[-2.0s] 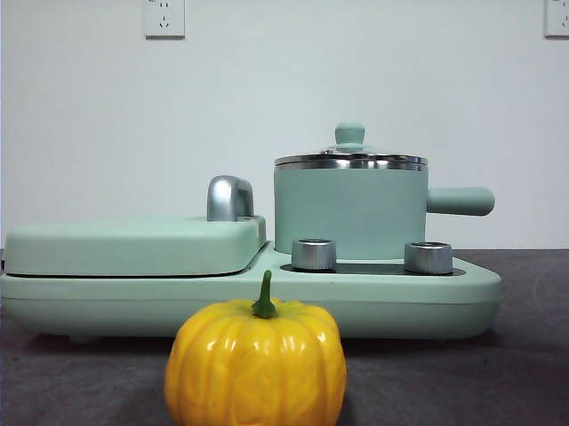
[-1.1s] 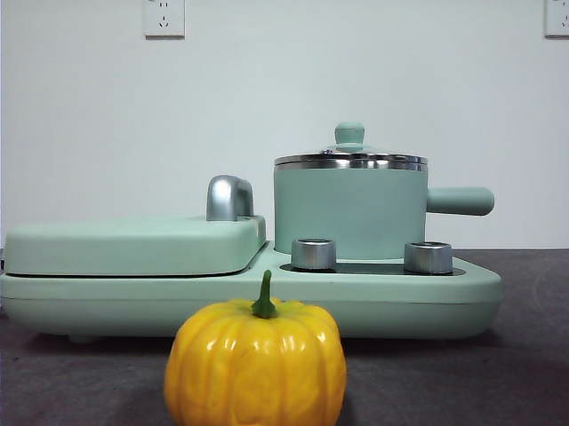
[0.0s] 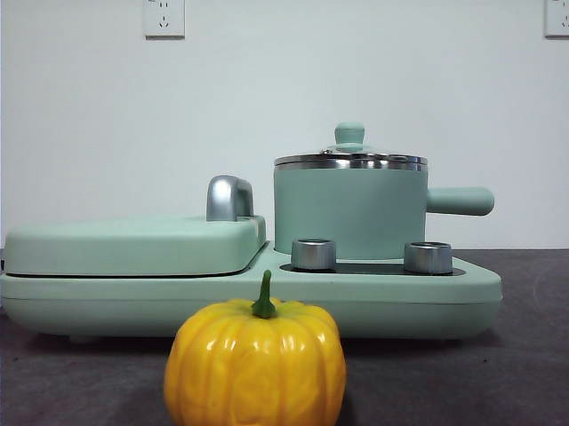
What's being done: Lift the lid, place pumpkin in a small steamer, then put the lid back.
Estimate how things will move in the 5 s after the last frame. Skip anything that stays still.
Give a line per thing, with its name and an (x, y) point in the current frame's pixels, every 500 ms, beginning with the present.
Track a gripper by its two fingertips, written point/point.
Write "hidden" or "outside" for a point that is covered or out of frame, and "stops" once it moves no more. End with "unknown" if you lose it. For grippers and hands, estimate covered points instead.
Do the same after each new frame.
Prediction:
left gripper: outside outside outside (129, 34)/(141, 25) (155, 43)/(185, 27) (216, 28)/(247, 13) (285, 72)/(318, 58) (322, 109)/(357, 98) (339, 132)/(372, 123) (349, 139)/(372, 132) (355, 138)/(368, 134)
right gripper: outside outside outside (508, 7)/(519, 15) (494, 12)/(521, 24) stops

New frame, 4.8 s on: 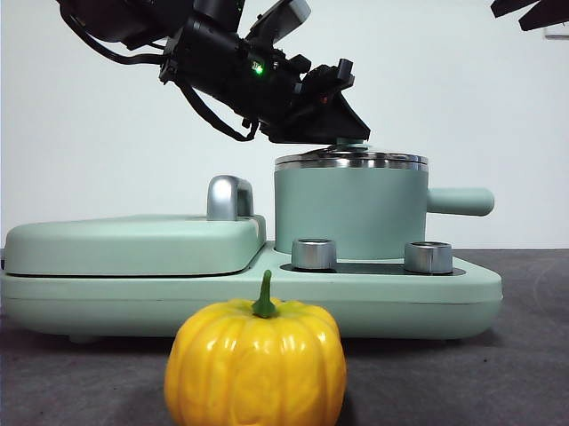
glass lid with green knob: (351, 151) (351, 148) (347, 121) (311, 69) (233, 48) (147, 42) (95, 46) (78, 47) (80, 43) stops
yellow toy pumpkin: (255, 366) (255, 366) (255, 366) (255, 366) (255, 366) (255, 366) (255, 366) (255, 366) (255, 366) (299, 344) (384, 249)
left gripper: (356, 139)/(368, 135) (355, 136)/(368, 132) (351, 106)/(363, 101) (317, 49)/(330, 41) (240, 24)/(254, 16) (157, 18)/(171, 9) (108, 24)/(124, 15) (95, 26)/(112, 18) (99, 21)/(116, 15) stops
right gripper: (493, 12)/(521, 26) (493, 12)/(521, 26) (493, 12)/(521, 26) (495, 16)/(522, 30) (475, 18)/(500, 36) (416, 42)/(437, 61) (339, 131)/(366, 141) (278, 254)/(314, 246) (252, 363)/(290, 328) (305, 332)/(336, 300) (382, 217)/(444, 211)

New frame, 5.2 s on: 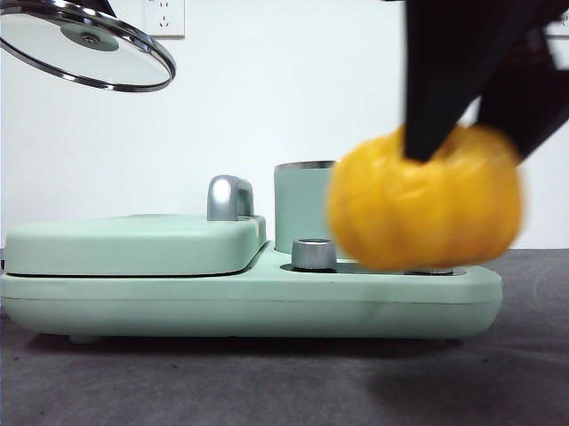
glass lid with green knob: (80, 43) (80, 43) (83, 40) (84, 39) (84, 39) (84, 39) (84, 39) (84, 39) (84, 39) (89, 38) (106, 37)
yellow toy pumpkin: (425, 197) (501, 88) (458, 51) (415, 76) (378, 133) (359, 179) (349, 210) (347, 220) hidden hidden hidden
left gripper: (99, 21)/(116, 15) (99, 21)/(116, 15) (101, 19)/(118, 12) (101, 19)/(118, 12) (101, 19)/(118, 12) (101, 19)/(118, 12) (101, 19)/(118, 12) (101, 19)/(118, 12) (101, 19)/(118, 12) (105, 17)/(122, 10) (123, 12)/(139, 4)
right gripper: (416, 155)/(498, 164) (486, 32)/(559, 53) (435, 12)/(513, 42) (394, 54)/(459, 62) (359, 118)/(413, 116) (339, 164)/(384, 164) (329, 197)/(372, 195) (329, 177)/(375, 180) (333, 95)/(379, 109) (391, 53)/(441, 72) (475, 32)/(529, 55)

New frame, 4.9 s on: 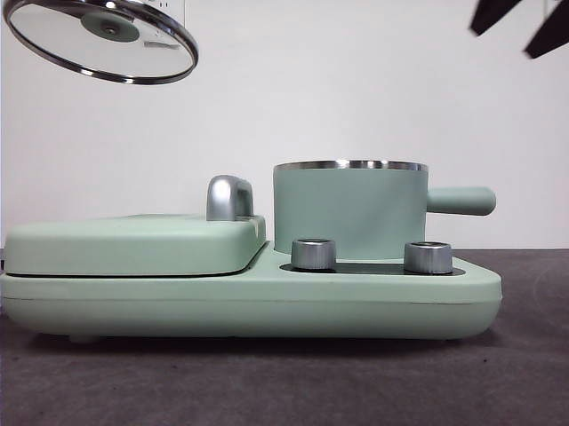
glass lid with green knob: (100, 36) (146, 43) (242, 63) (307, 95) (333, 122) (347, 140) (350, 146) (350, 152) stops
left gripper: (118, 12)/(134, 4) (162, 18)/(177, 9) (253, 38)/(267, 30) (311, 73)/(325, 66) (336, 105)/(349, 98) (350, 124)/(363, 118) (354, 133)/(365, 127) (356, 140)/(367, 136) (341, 135)/(362, 127) (272, 118)/(313, 100) (165, 103)/(208, 80)

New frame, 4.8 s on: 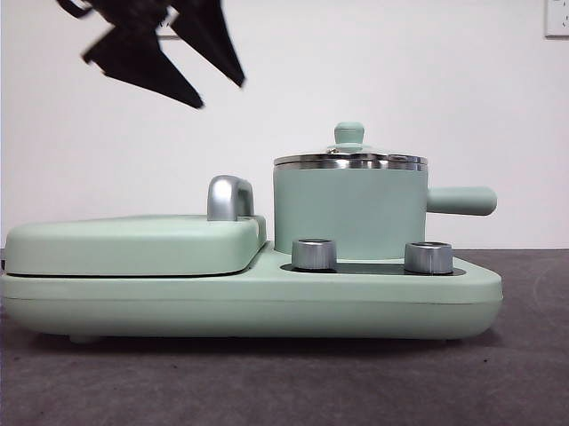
left gripper: (200, 105)/(242, 83) (104, 101)/(150, 74) (11, 97)/(59, 66) (0, 76)/(15, 59) (0, 62)/(3, 54) outside outside outside outside outside outside
right gripper: outside outside (530, 15)/(567, 44) (515, 53)/(543, 68) (514, 58)/(526, 65) (507, 50)/(518, 58) (507, 50)/(517, 58) (507, 50)/(517, 58) (507, 50)/(517, 58) (536, 58)/(544, 66) outside

